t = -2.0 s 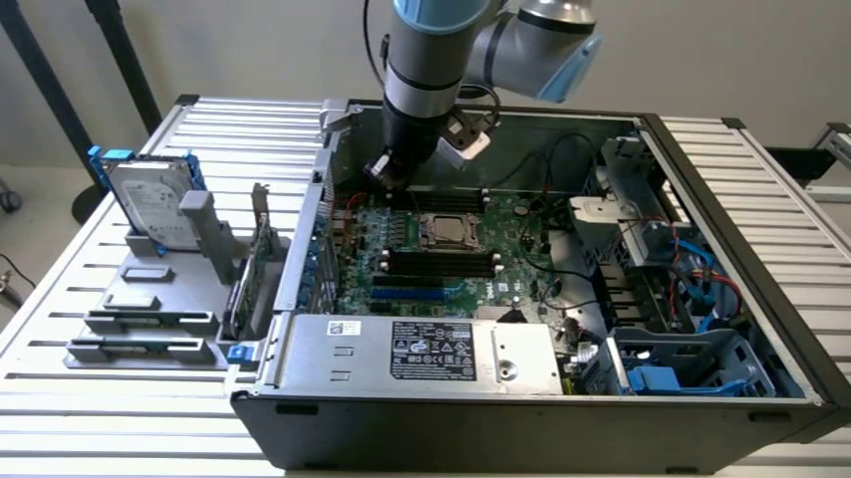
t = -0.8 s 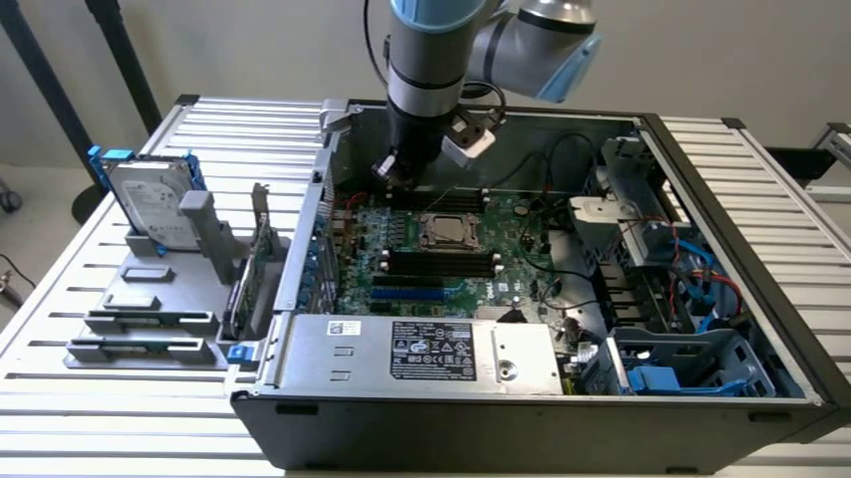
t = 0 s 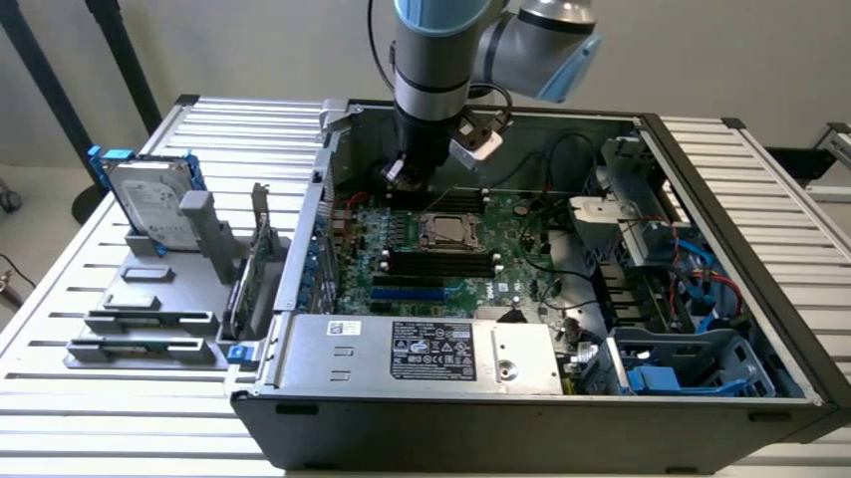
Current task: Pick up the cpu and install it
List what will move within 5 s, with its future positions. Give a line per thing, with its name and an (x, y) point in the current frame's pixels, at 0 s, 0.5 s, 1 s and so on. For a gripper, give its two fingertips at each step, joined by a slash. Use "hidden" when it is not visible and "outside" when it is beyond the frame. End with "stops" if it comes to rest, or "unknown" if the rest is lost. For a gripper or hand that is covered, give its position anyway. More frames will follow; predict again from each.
gripper: (419, 189)/(419, 189) (425, 191)/(426, 190) (427, 194)/(427, 194) (427, 199)/(427, 198) (425, 202)/(426, 202) (426, 203)/(426, 203) (426, 204)/(426, 204) (427, 205)/(427, 205) (429, 206)/(429, 205) stops

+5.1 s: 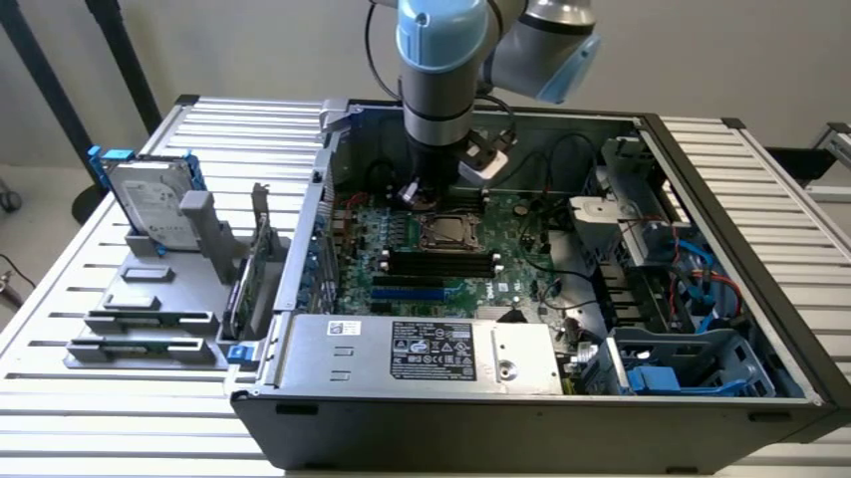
gripper: (435, 208)/(436, 207) (436, 208)/(436, 208) (436, 207)/(436, 207) (436, 208)/(436, 208) (436, 209)/(437, 209) (438, 210)/(438, 210) (440, 210)/(440, 210) (442, 210)/(443, 210) (446, 210)/(446, 210) (451, 210)/(451, 210) (455, 211)/(455, 210)

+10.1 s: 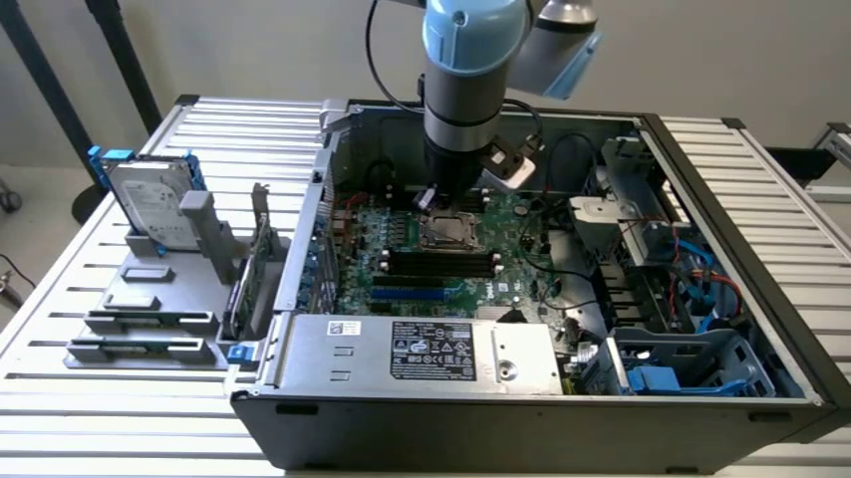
gripper: (450, 212)/(450, 212) (447, 214)/(447, 214) (444, 217)/(444, 217) (441, 218)/(442, 218) (436, 220)/(436, 220) (428, 224)/(428, 223) (428, 225)/(428, 225) (426, 227)/(427, 227) stops

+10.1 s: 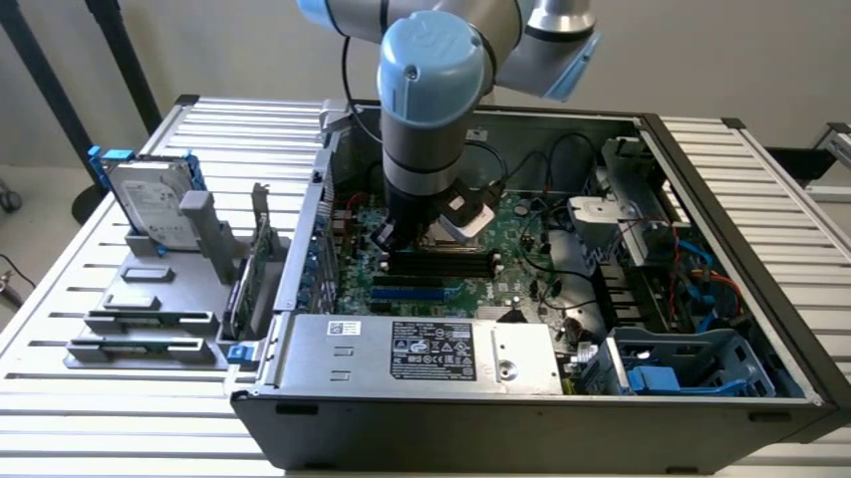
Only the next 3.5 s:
gripper: (414, 243)/(414, 243) (413, 244)/(413, 243) (413, 233)/(413, 232) (413, 217)/(413, 216) (412, 210)/(412, 210) (410, 207)/(410, 206) stops

